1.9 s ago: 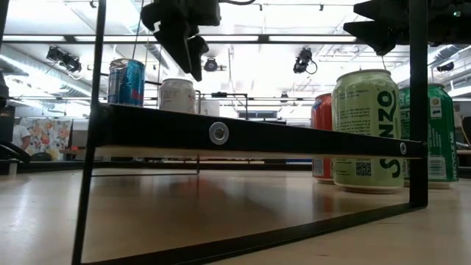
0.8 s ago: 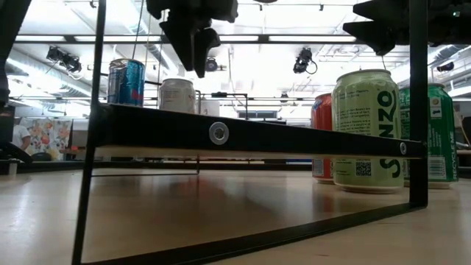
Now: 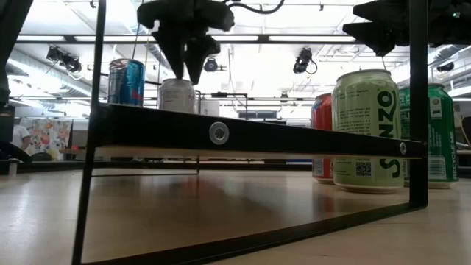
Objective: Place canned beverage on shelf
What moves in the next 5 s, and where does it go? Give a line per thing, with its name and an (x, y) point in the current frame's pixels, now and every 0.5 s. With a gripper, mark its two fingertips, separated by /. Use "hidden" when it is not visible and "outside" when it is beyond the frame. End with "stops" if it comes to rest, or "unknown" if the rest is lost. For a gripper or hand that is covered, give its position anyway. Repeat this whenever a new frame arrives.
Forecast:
silver can: (177, 109) (170, 109) stops
robot's left gripper: (196, 86)/(180, 82) (192, 96)/(175, 93) (189, 74)/(178, 71) (182, 87)/(169, 87) (185, 86)/(173, 85) (185, 86)/(172, 84) (190, 81)/(180, 78) (185, 83)/(176, 82) (184, 84)/(177, 77) (198, 82)/(186, 77) (188, 94)/(172, 88)

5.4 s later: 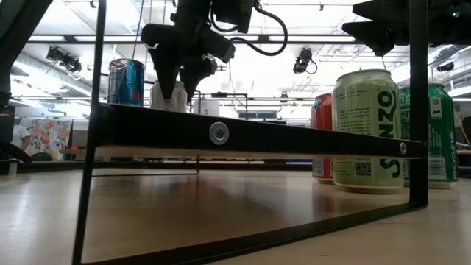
silver can: (168, 109) (168, 109) (169, 108) (173, 107) (179, 107) stops
robot's left gripper: (186, 105)/(167, 100) (183, 104)/(163, 100) (185, 102)/(162, 99) (194, 99)/(163, 97) (203, 100)/(169, 98) (207, 100)/(173, 98) (209, 101)/(165, 98) (218, 93)/(172, 95) (227, 85)/(211, 86) (207, 95)/(219, 85) (187, 94)/(204, 90)

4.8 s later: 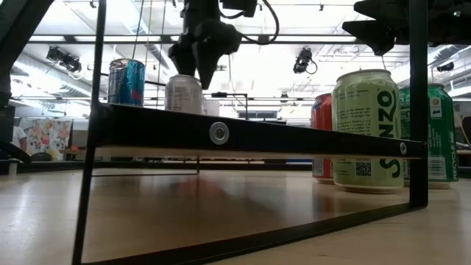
robot's left gripper: (189, 94)/(205, 91) (183, 93)/(200, 88) (183, 93)/(198, 87) (188, 94)/(202, 89) (182, 94)/(191, 87) (184, 93)/(188, 87) (189, 93)/(184, 87) (190, 94)/(182, 87) (210, 77)/(207, 70) (269, 76)/(278, 70) (298, 53)/(303, 49)
robot's right gripper: (352, 8)/(342, 26) (352, 8)/(342, 26) (352, 8)/(342, 26) (353, 8)/(342, 26) (353, 8)/(342, 26) (353, 8)/(342, 26) (353, 8)/(342, 26) (353, 8)/(342, 26) (352, 9)/(341, 27) (339, 54)/(345, 63) (338, 82)/(343, 88)

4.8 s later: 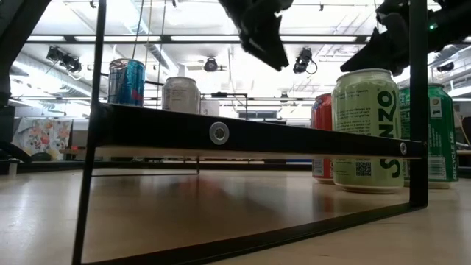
red Coca-Cola can with black lettering: hidden hidden hidden hidden hidden hidden hidden (288, 63) (280, 70) (277, 65) (274, 60)
robot's left gripper: (281, 69)/(288, 65) (306, 45)/(309, 42) (274, 24)/(275, 18) (247, 38)/(246, 33) (221, 71)/(218, 68) (217, 75)/(215, 70) (209, 54)/(207, 47) (237, 67)/(244, 59) (252, 65)/(265, 57) (261, 73)/(278, 62) (262, 74)/(276, 64)
robot's right gripper: (339, 70)/(345, 77) (335, 79)/(341, 83) (367, 105)/(365, 107) (366, 132)/(358, 130) (350, 126)/(341, 125) (334, 138)/(328, 137) (312, 111)/(309, 112) (295, 61)/(285, 68) (285, 58)/(279, 69) (281, 50)/(273, 62) (280, 44)/(271, 59)

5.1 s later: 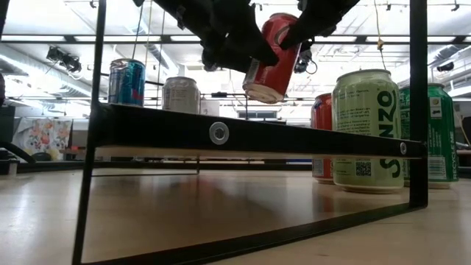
red Coca-Cola can with black lettering: (274, 59) (264, 68) (253, 70) (242, 50) (223, 56) (207, 80) (201, 93) (200, 98) (203, 96) stops
robot's left gripper: (263, 73)/(276, 64) (255, 83)/(266, 74) (238, 85)/(253, 76) (236, 57)/(257, 43) (203, 64)/(229, 51) (195, 96)/(222, 92) (184, 111)/(211, 110) (181, 119)/(213, 119) (180, 121)/(210, 122) (172, 91)/(200, 90) (201, 91)/(226, 81)
robot's right gripper: (280, 42)/(270, 58) (277, 29)/(267, 48) (296, 20)/(287, 37) (299, 19)/(289, 36) (301, 24)/(288, 42) (303, 22)/(289, 40) stops

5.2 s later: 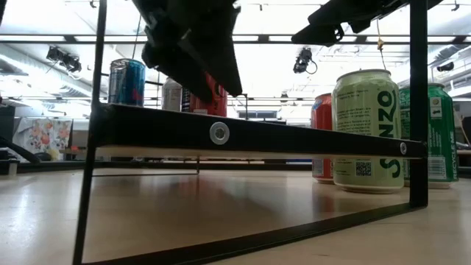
red can with blue markings: (336, 138) (336, 138) (336, 138) (336, 138) (336, 138) (336, 138) (336, 138) (335, 138) (327, 132) (291, 91) (259, 28)
robot's left gripper: (214, 101)/(241, 95) (224, 103)/(254, 95) (253, 64)/(280, 51) (282, 64)/(291, 53) (308, 74)/(322, 61) (318, 82)/(341, 65) (334, 88)/(359, 76) (329, 113)/(353, 108) (327, 116)/(347, 112) (293, 76)/(309, 67) outside
robot's right gripper: (307, 21)/(291, 40) (308, 23)/(292, 41) (315, 46)/(304, 58) (315, 53)/(310, 62) (329, 68)/(333, 75) (332, 57)/(337, 63) (332, 54)/(337, 61) stops

